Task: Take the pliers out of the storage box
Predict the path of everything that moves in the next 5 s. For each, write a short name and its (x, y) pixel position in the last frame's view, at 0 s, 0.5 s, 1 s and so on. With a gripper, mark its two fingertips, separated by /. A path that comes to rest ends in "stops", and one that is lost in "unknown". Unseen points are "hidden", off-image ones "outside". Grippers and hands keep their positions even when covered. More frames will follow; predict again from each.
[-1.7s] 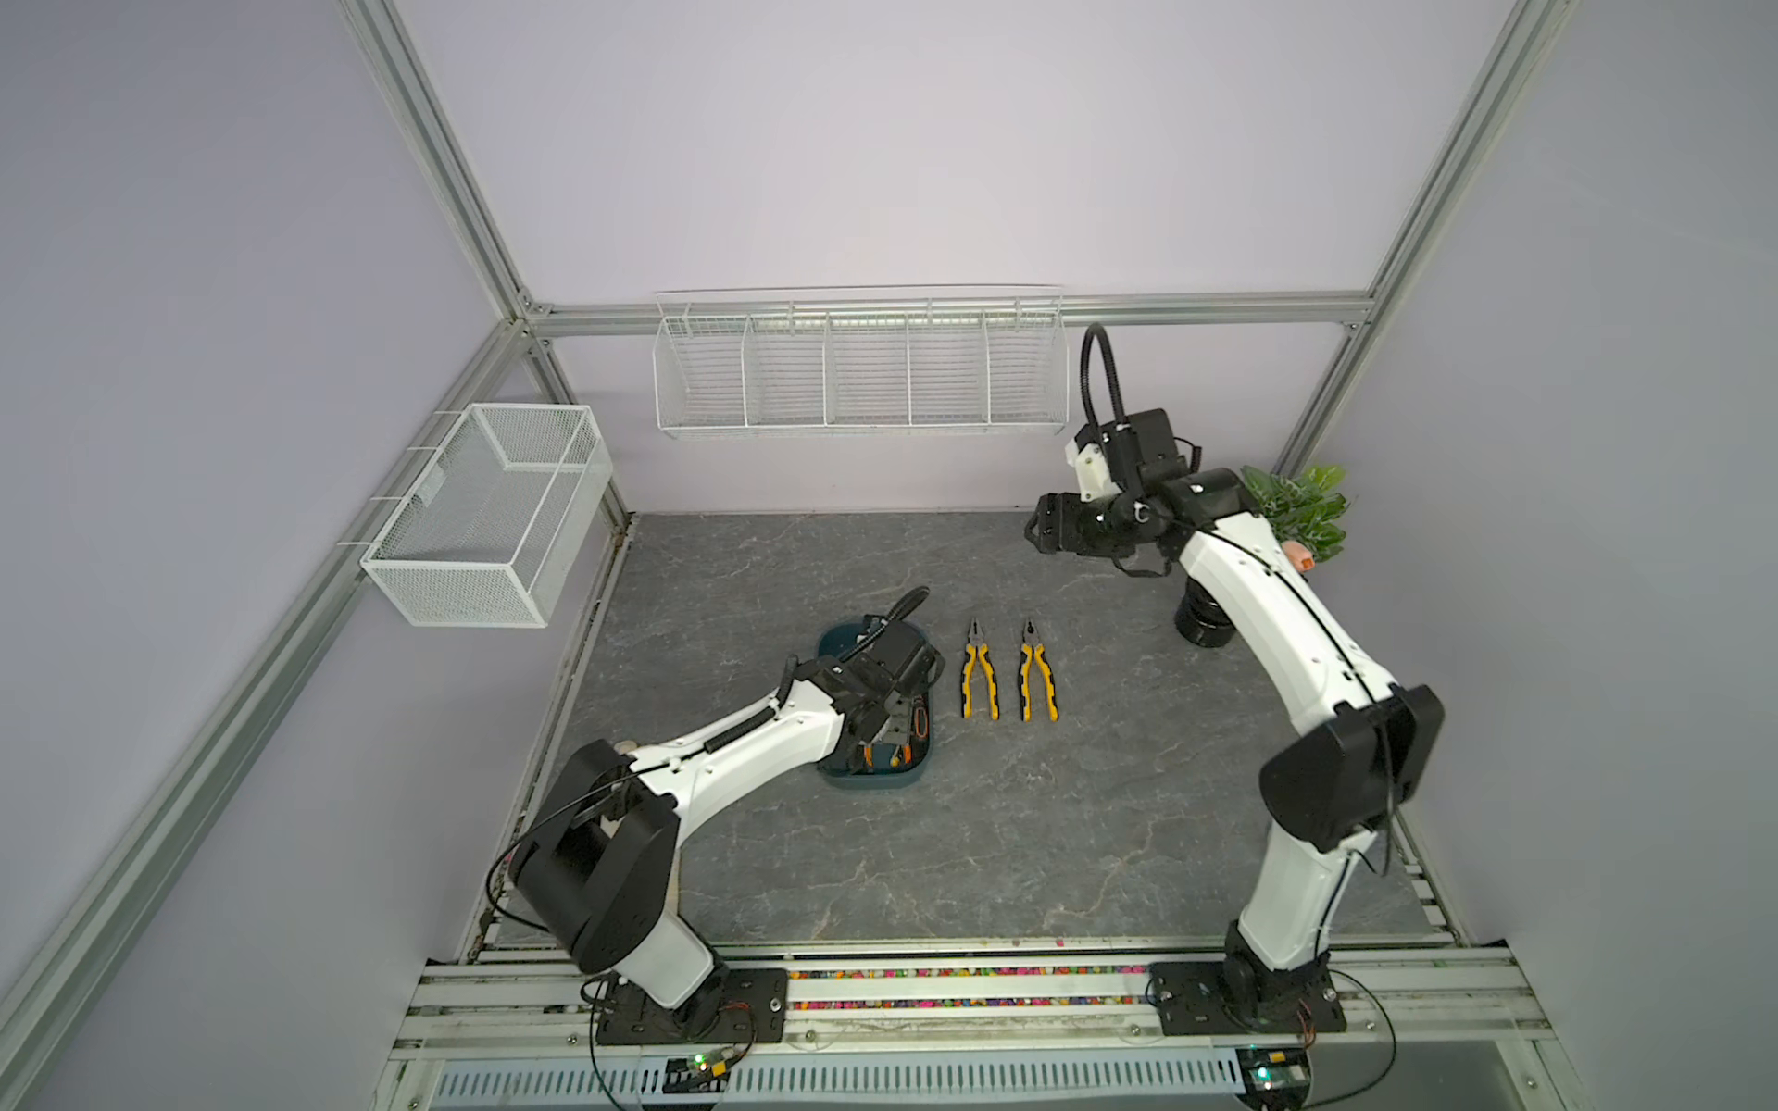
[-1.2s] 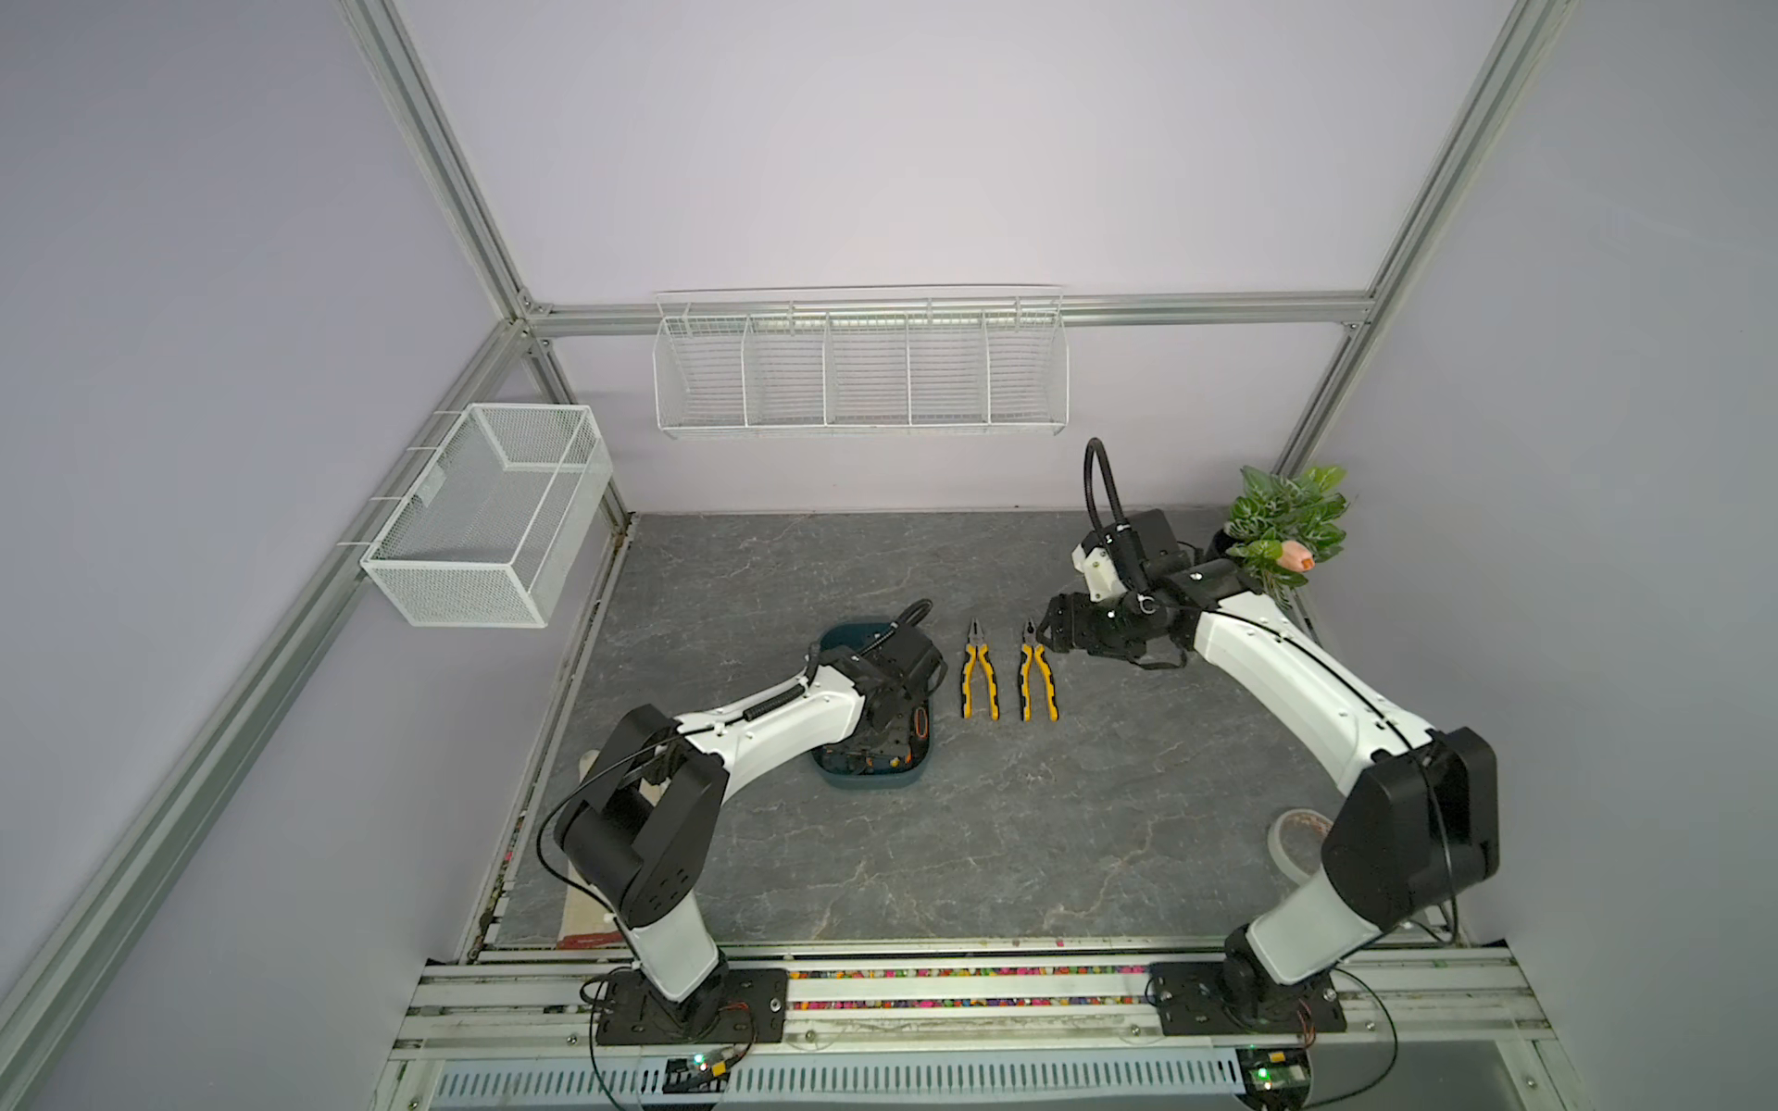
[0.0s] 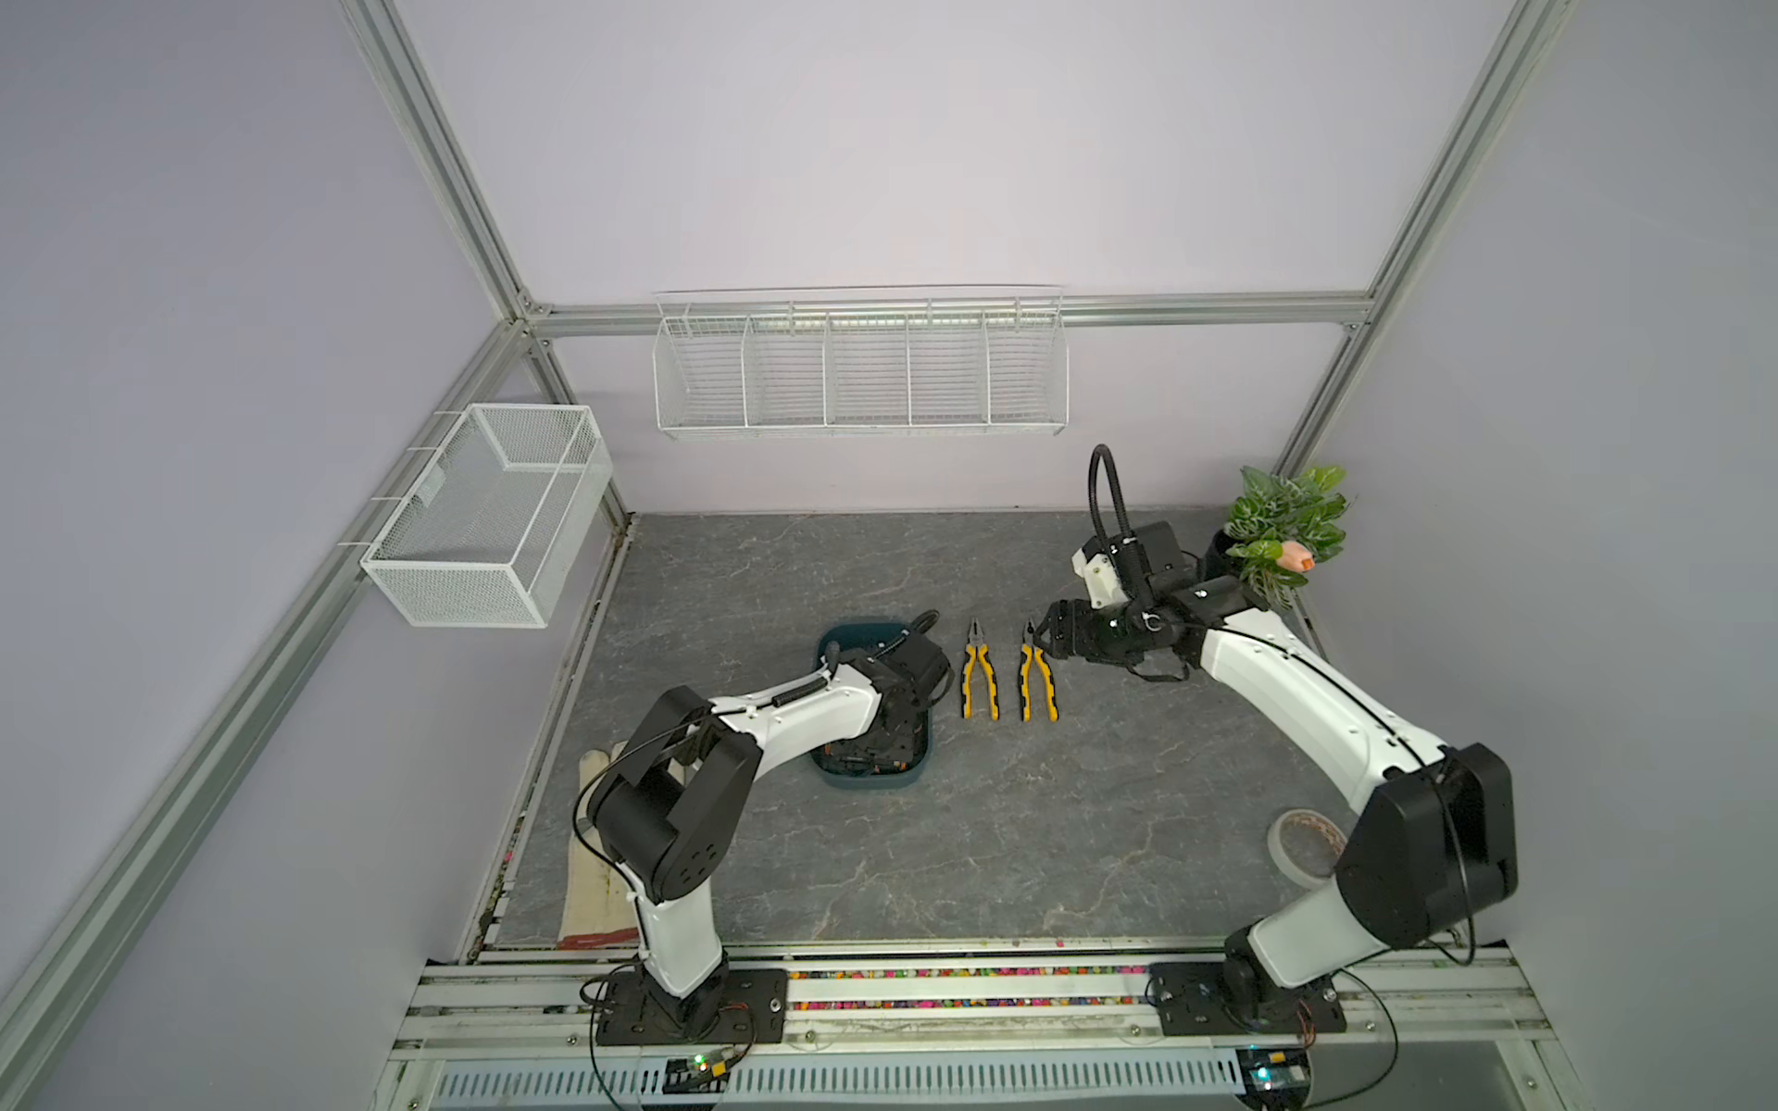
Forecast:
orange-handled pliers: hidden hidden hidden (889, 705) (903, 708) (925, 719) (927, 716) (929, 713) (946, 707) (985, 696) (1048, 683)
robot's left gripper: (865, 749)/(871, 749) (853, 717)/(860, 718) (840, 711)/(848, 712) (862, 716)/(870, 717) (884, 714)/(891, 715) (898, 723)/(905, 724) (901, 720)/(909, 721) (900, 722)/(908, 722) (904, 719)/(915, 720) (903, 686)/(940, 687) (892, 696)/(927, 697)
robot's right gripper: (1034, 640)/(1077, 645) (1020, 649)/(1063, 652) (991, 668)/(1033, 668) (962, 685)/(999, 682) (933, 706)/(972, 700) (914, 664)/(949, 661) (904, 678)/(937, 676) (899, 676)/(922, 674) (906, 669)/(916, 669) (957, 662)/(967, 665) (1063, 637)/(1074, 640)

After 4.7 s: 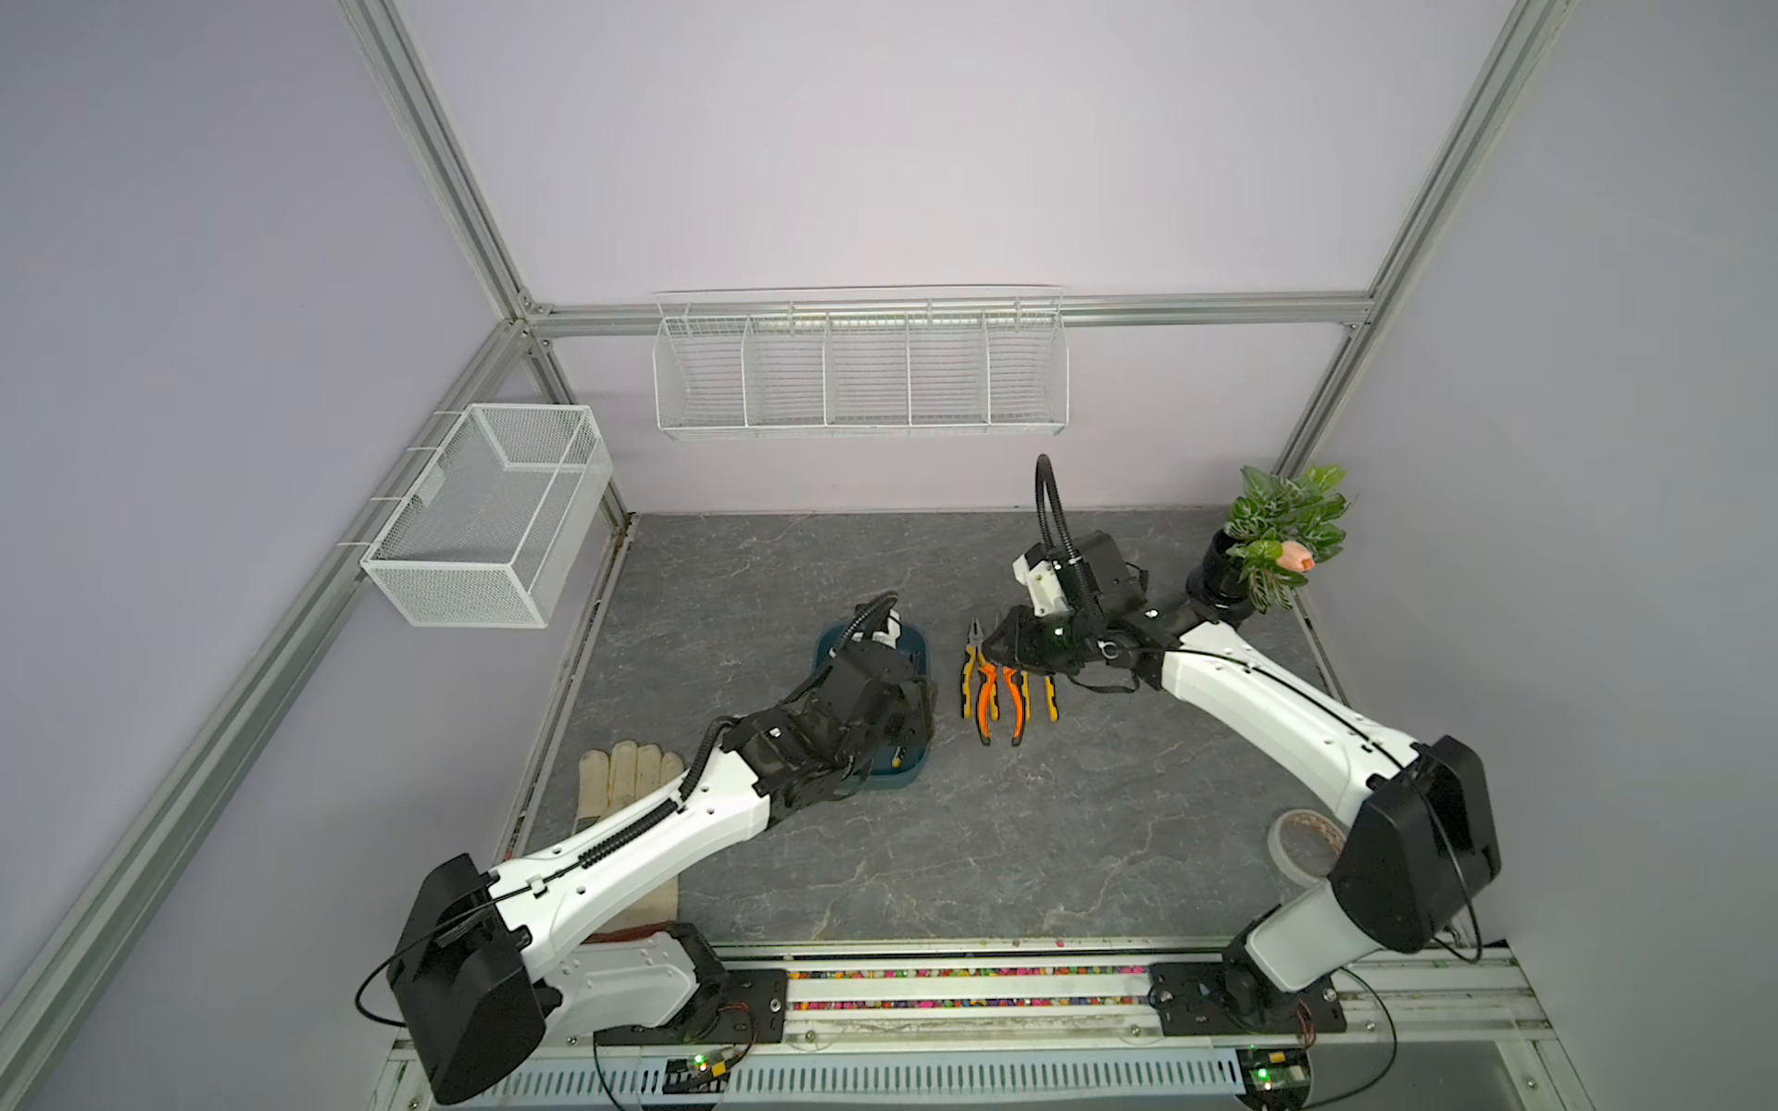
orange-handled pliers: (1000, 692) (1081, 678) (1089, 669) (1100, 675) (1092, 667) stops
robot's left gripper: (897, 688)/(933, 688) (893, 696)/(928, 697) (889, 705)/(922, 705) (886, 703)/(919, 704) (886, 703)/(919, 704) (883, 701)/(916, 702) (884, 705)/(917, 706) (875, 720)/(909, 721) (842, 722)/(876, 723) (840, 672)/(865, 683) (840, 686)/(861, 703)
robot's right gripper: (986, 649)/(996, 651) (1062, 648)/(1072, 650) (1073, 643)/(1083, 645) (1086, 653)/(1096, 655) (1077, 645)/(1087, 647) (1064, 643)/(1083, 646) (1063, 632)/(1090, 636) (1079, 563)/(1108, 567) (1052, 664)/(1083, 663) (1058, 682)/(1088, 682) (1059, 683)/(1090, 682)

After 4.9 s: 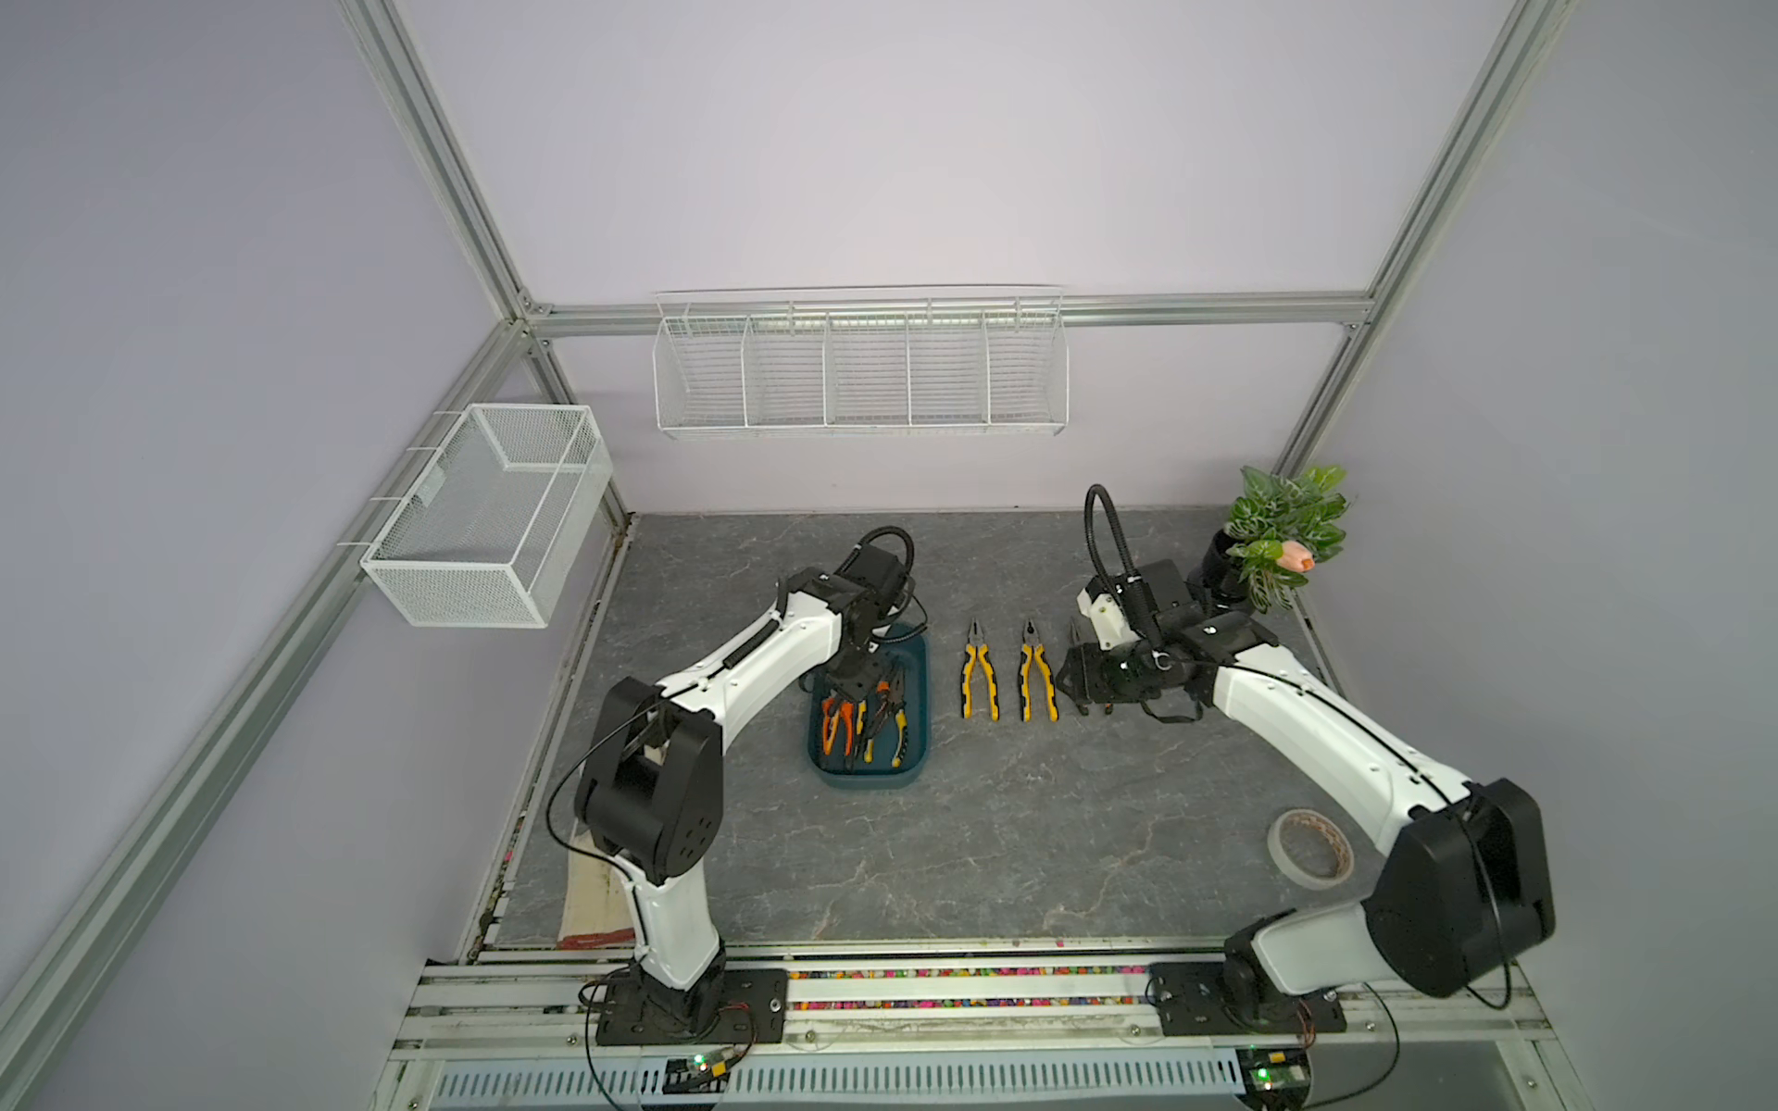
black and orange long-nose pliers: (875, 717) (875, 717) (875, 715) (872, 703) hidden hidden (939, 700) hidden hidden hidden hidden
robot's left gripper: (832, 672)/(855, 689) (838, 697)/(858, 714) (839, 700)/(848, 707) (835, 693)/(842, 697) (834, 691)/(843, 692) (882, 711)/(890, 711) (915, 714)/(924, 715) (923, 709)/(931, 709) (930, 702)/(939, 702) (930, 700)/(945, 700) (905, 704)/(948, 707)
robot's right gripper: (1057, 683)/(1088, 683) (1064, 700)/(1095, 699) (1061, 701)/(1091, 700) (1061, 704)/(1090, 703) (1037, 706)/(1073, 706) (976, 665)/(1012, 666) (933, 643)/(969, 643) (933, 653)/(964, 651) (943, 646)/(959, 645) (943, 643)/(957, 643) (959, 665)/(970, 665)

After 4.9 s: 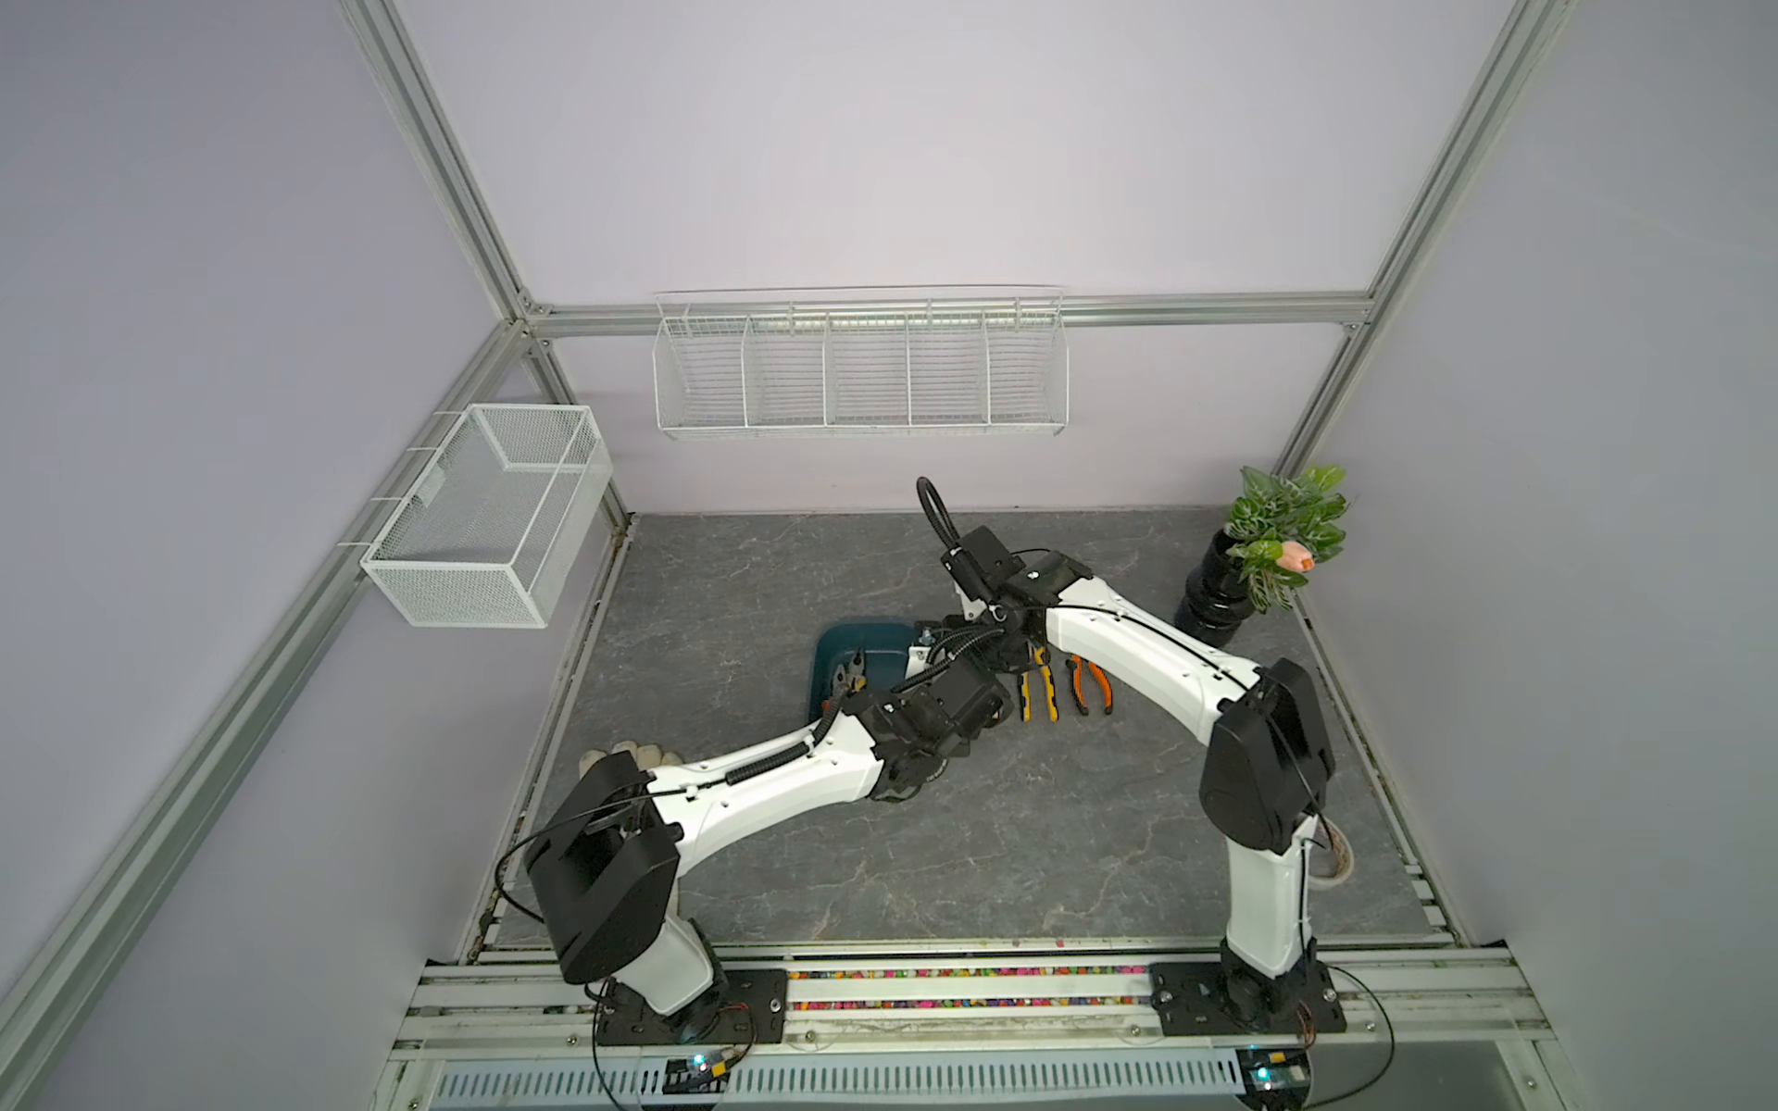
black and orange long-nose pliers: hidden (994, 718) (1002, 767) (983, 783) stops
robot's left gripper: (907, 705)/(951, 708) (862, 674)/(908, 674) (848, 680)/(894, 680) (836, 693)/(882, 693) (827, 701)/(874, 701) (826, 704)/(873, 704) (826, 704)/(873, 704) (827, 705)/(873, 706) (818, 690)/(864, 692) (838, 691)/(869, 696) (821, 699)/(857, 707)
robot's right gripper: (956, 664)/(967, 663) (995, 692)/(1007, 691) (993, 749)/(1005, 749) (973, 749)/(985, 749) (970, 751)/(982, 751) (969, 758)/(981, 758) (964, 757)/(984, 758) (961, 754)/(991, 754) (995, 623)/(1031, 623) (1039, 712)/(1074, 711) (1037, 719)/(1071, 719)

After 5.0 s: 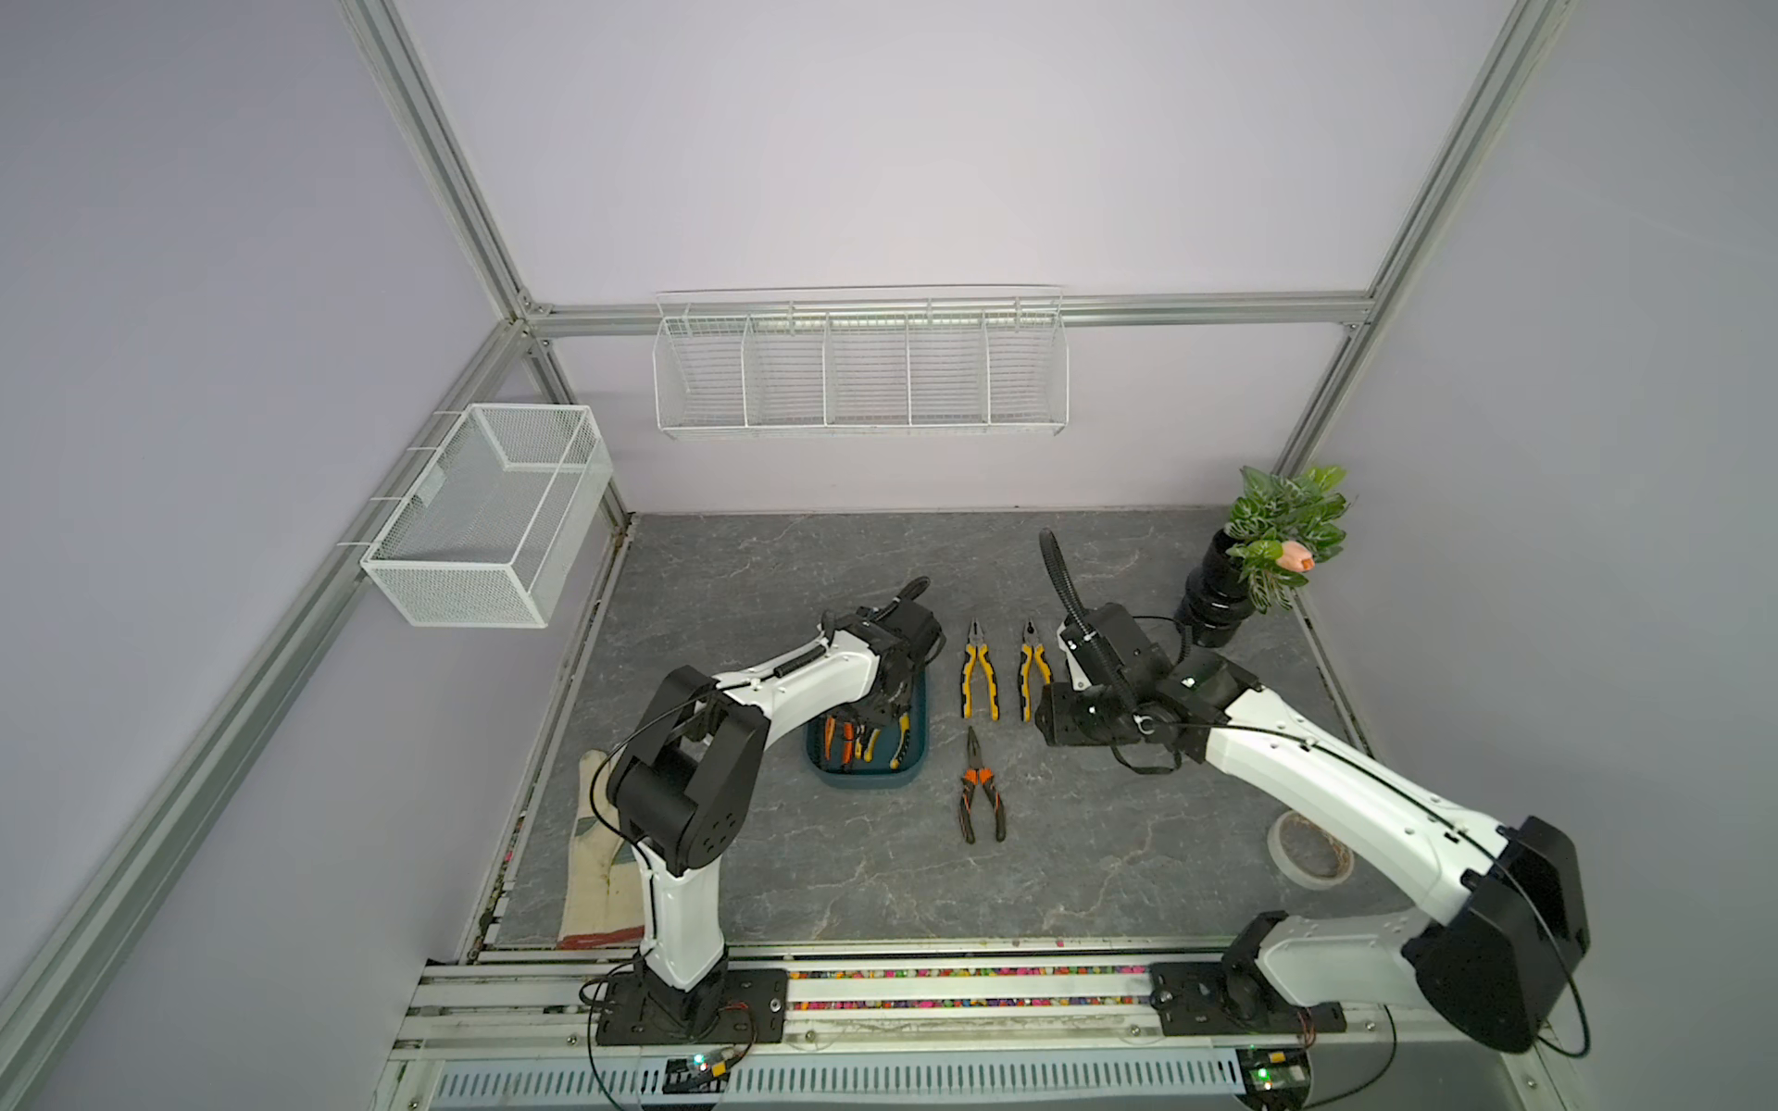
red-orange-handled pliers: (842, 714) (840, 717) (841, 719) (850, 717) (861, 694) (875, 678) hidden hidden hidden hidden hidden
robot's left gripper: (820, 700)/(857, 708) (819, 696)/(849, 700) (833, 695)/(846, 697) (847, 683)/(861, 684) (853, 659)/(867, 659) (861, 641)/(875, 639) (866, 647)/(880, 642) (863, 653)/(877, 649) (861, 646)/(874, 642) (862, 638)/(875, 633) (885, 661)/(898, 656)
robot's right gripper: (1037, 719)/(1071, 719) (1038, 722)/(1071, 723) (1031, 725)/(1064, 725) (1029, 728)/(1061, 729) (984, 748)/(1020, 741) (905, 755)/(965, 723) (875, 739)/(930, 708) (862, 732)/(919, 702) (865, 735)/(920, 708) (871, 726)/(917, 701) (899, 742)/(943, 714)

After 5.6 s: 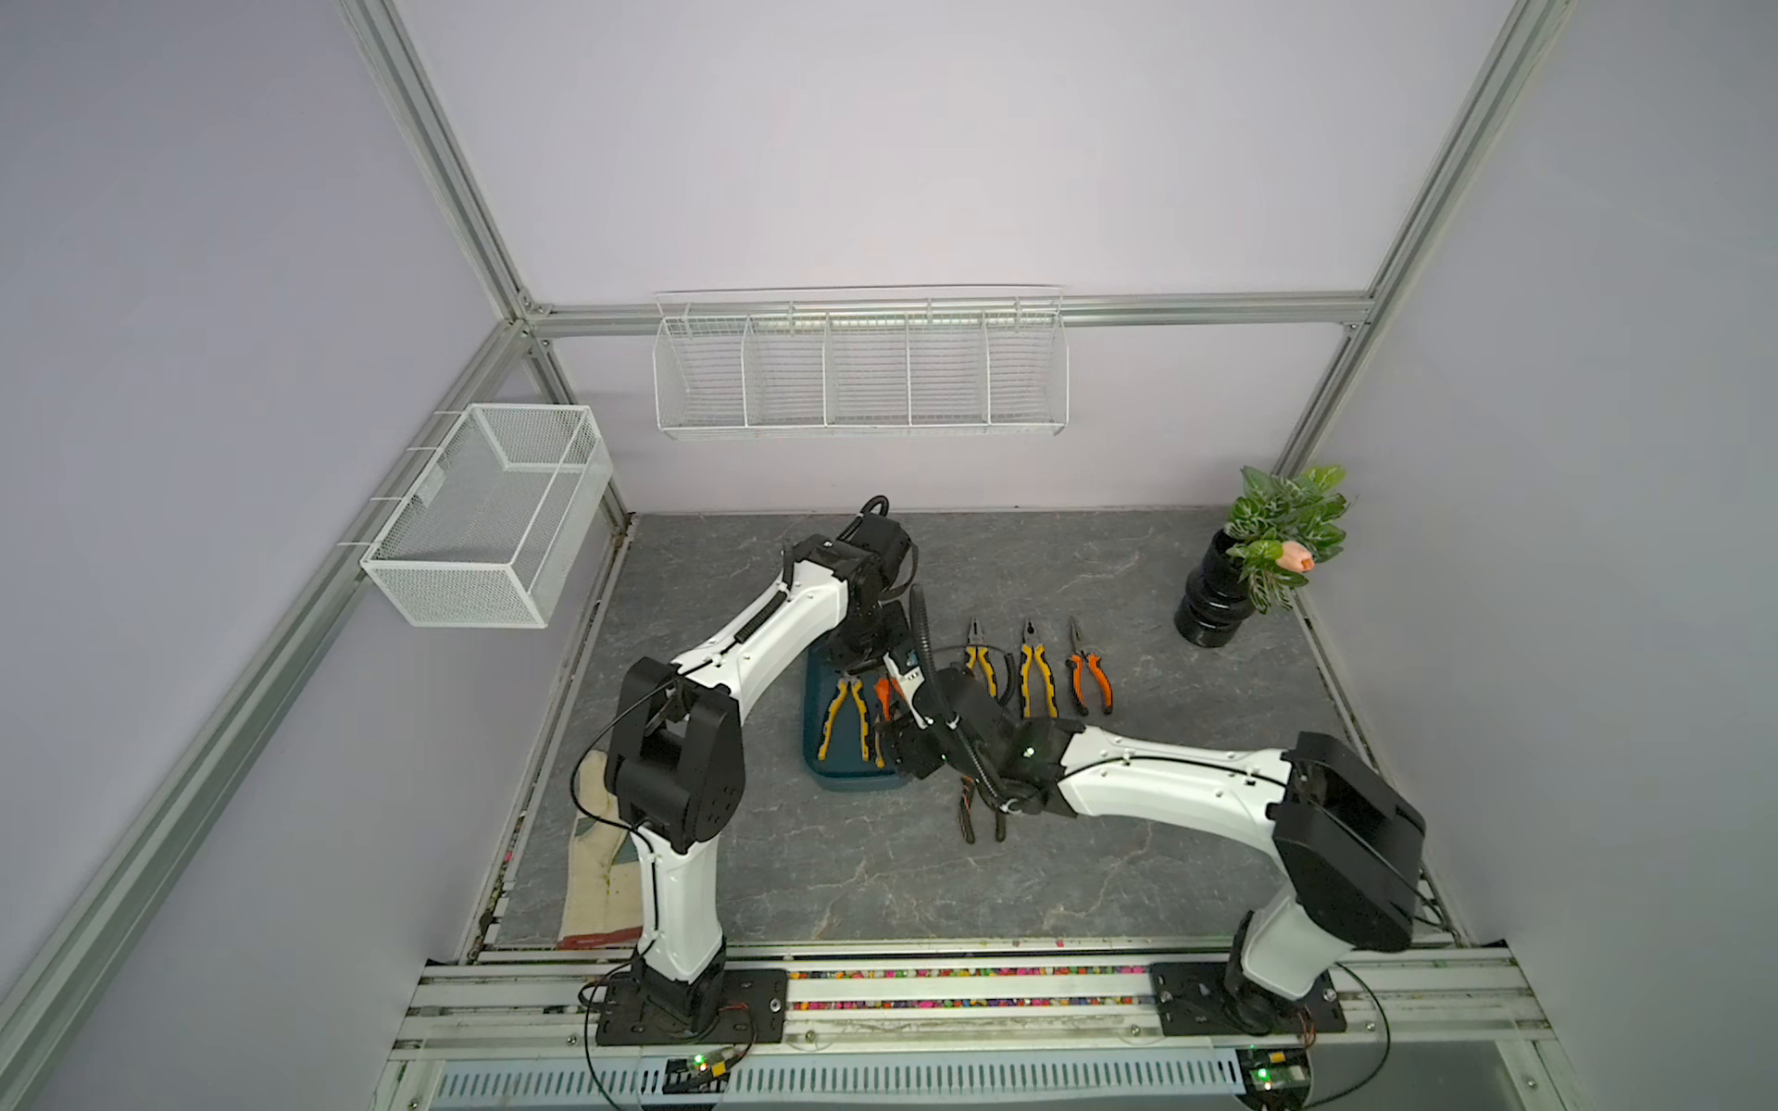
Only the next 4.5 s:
red-orange-handled pliers: (895, 694) hidden hidden hidden (909, 689) (925, 678) (927, 678) (926, 676) hidden hidden
robot's right gripper: (877, 727)/(926, 694) (866, 706)/(918, 675) (880, 696)/(912, 678) (888, 718)/(937, 690) (909, 747)/(966, 708) (886, 712)/(943, 675) (899, 722)/(951, 684) (900, 709)/(946, 676) stops

